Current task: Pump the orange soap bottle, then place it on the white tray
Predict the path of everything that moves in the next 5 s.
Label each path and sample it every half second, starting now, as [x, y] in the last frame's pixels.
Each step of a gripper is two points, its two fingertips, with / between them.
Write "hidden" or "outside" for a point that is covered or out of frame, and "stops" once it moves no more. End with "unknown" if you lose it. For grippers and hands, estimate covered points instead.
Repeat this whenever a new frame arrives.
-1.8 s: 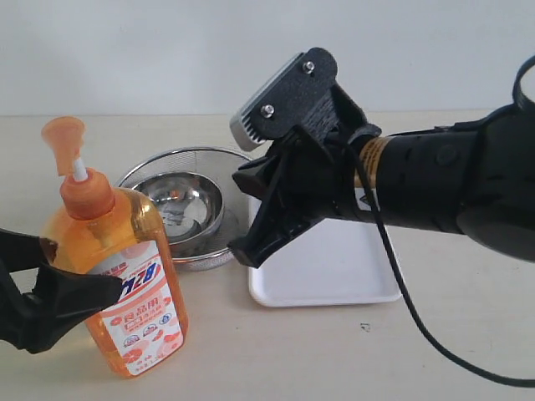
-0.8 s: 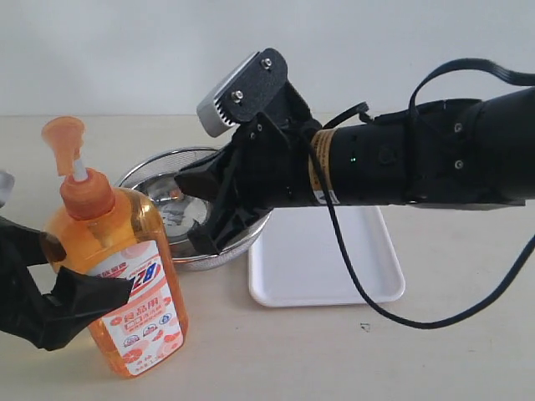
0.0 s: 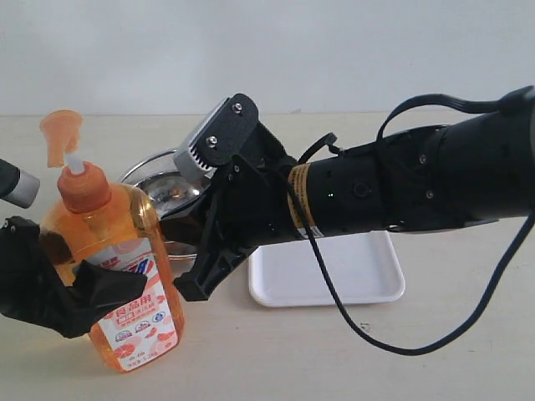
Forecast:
orange soap pump bottle: [112, 257] [114, 258] [67, 247] [32, 225] [8, 200] [6, 186] [17, 176] [25, 167] [33, 163] [48, 171] [48, 171]
robot's left gripper: [89, 249]/[139, 281] [91, 249]/[139, 282] [54, 220]/[102, 251] outside/[52, 249] outside/[3, 197] outside/[26, 166] outside/[41, 177] outside/[55, 166] outside/[55, 162] [11, 158]/[68, 174] [19, 160]/[76, 174]
robot's right gripper: [159, 231]/[159, 231] [163, 233]/[163, 233] [166, 225]/[166, 225] [191, 161]/[191, 161] [168, 131]/[168, 131] [74, 43]/[74, 43] [10, 36]/[10, 36] [12, 57]/[12, 57] [21, 48]/[21, 48] [29, 77]/[29, 77] [50, 74]/[50, 74]

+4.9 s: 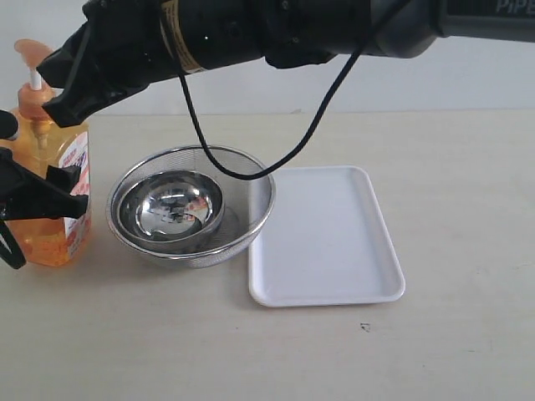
robot's left gripper: [17, 159]/[74, 174] [28, 161]/[84, 176] [26, 160]/[82, 176] [26, 160]/[82, 175] [25, 160]/[82, 175] [25, 160]/[82, 175] [25, 161]/[81, 175] [25, 161]/[81, 176] [25, 161]/[81, 176] [31, 162]/[87, 177] [31, 162]/[87, 177]
robot's right gripper: [45, 74]/[45, 74] [60, 67]/[60, 67] [35, 18]/[35, 18] outside [32, 24]/[32, 24] [31, 40]/[31, 40] [25, 50]/[25, 50] [26, 56]/[26, 56] [25, 58]/[25, 58] stops

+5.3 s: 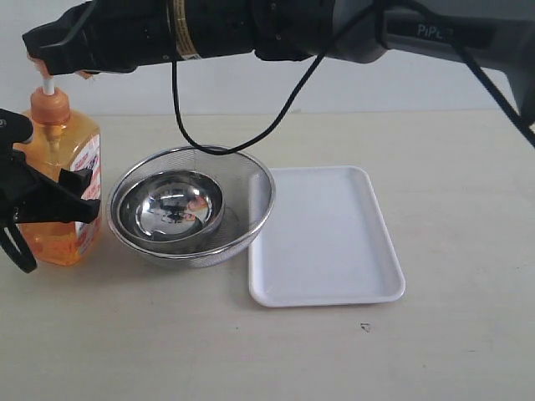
robot's right gripper: [37, 69]/[37, 69] [37, 68]/[37, 68] [41, 59]/[41, 59] [40, 39]/[40, 39] [35, 23]/[35, 23] [43, 49]/[43, 49] [45, 53]/[45, 53] [52, 69]/[52, 69] stops

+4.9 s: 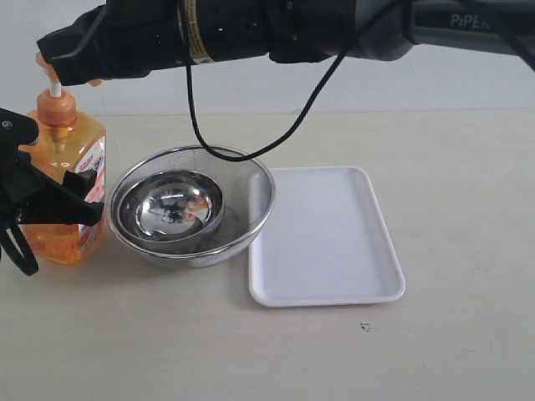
orange soap pump bottle: [64, 171] [64, 171] [61, 165] [49, 136] [37, 107] [46, 82] [140, 75] [234, 67] [304, 81] [338, 126] [342, 152]
robot's left gripper: [36, 161]/[91, 178] [36, 161]/[91, 178] [36, 161]/[91, 178] [33, 162]/[89, 178] outside/[51, 130] outside/[41, 54] [71, 8]/[136, 32] [211, 22]/[270, 51] [299, 24]/[356, 50] [326, 102]/[375, 123] [324, 133]/[371, 152]
robot's right gripper: [51, 72]/[51, 72] [51, 70]/[51, 70] [54, 12]/[54, 12] outside [296, 51]/[296, 51] [327, 86]/[327, 86] [344, 65]/[344, 65] [444, 75]/[444, 75] [500, 128]/[500, 128] [498, 141]/[498, 141] [494, 140]/[494, 140]

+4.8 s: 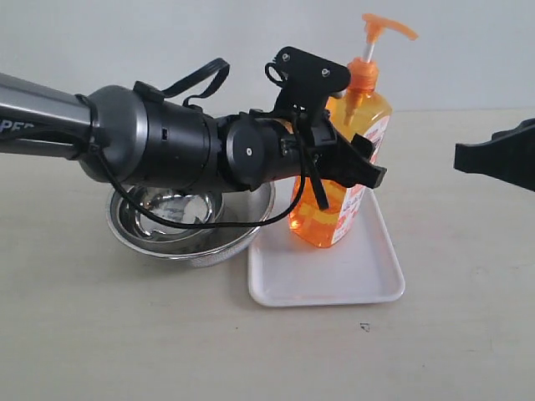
orange soap pump bottle: [342, 150] [343, 155] [344, 159] stops
robot's left gripper: [324, 130]/[370, 151] [326, 137]/[375, 154] [321, 132]/[392, 158] [333, 103]/[401, 153] [326, 144]/[383, 211] [341, 190]/[349, 200] [297, 142]/[300, 145] [270, 115]/[273, 118] [266, 114]/[269, 116] [291, 131]/[294, 133] [306, 140]/[309, 142]
robot's right gripper: [494, 141]/[494, 141] [494, 140]/[494, 140] [494, 140]/[494, 140] [494, 140]/[494, 140] [494, 140]/[494, 140] [475, 142]/[475, 142] [456, 157]/[456, 157] [443, 134]/[443, 134] [447, 113]/[447, 113] [420, 128]/[420, 128] [399, 148]/[399, 148]

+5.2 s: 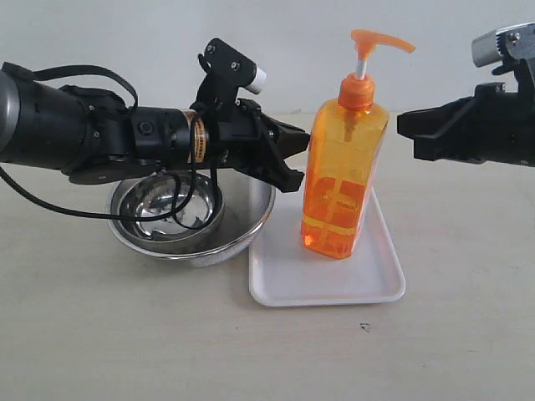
robot's left gripper: [306, 140]/[309, 142] [308, 145]/[310, 147] [315, 150]/[317, 152] [315, 155]/[317, 157] [239, 129]/[242, 131] [131, 115]/[135, 118] [90, 149]/[94, 151] stops
robot's right gripper: [397, 125]/[397, 125] [381, 124]/[381, 124] [380, 121]/[380, 121] [380, 121]/[380, 121] [438, 71]/[438, 71] [474, 125]/[474, 125] [478, 133]/[478, 133] [478, 132]/[478, 132] outside outside outside

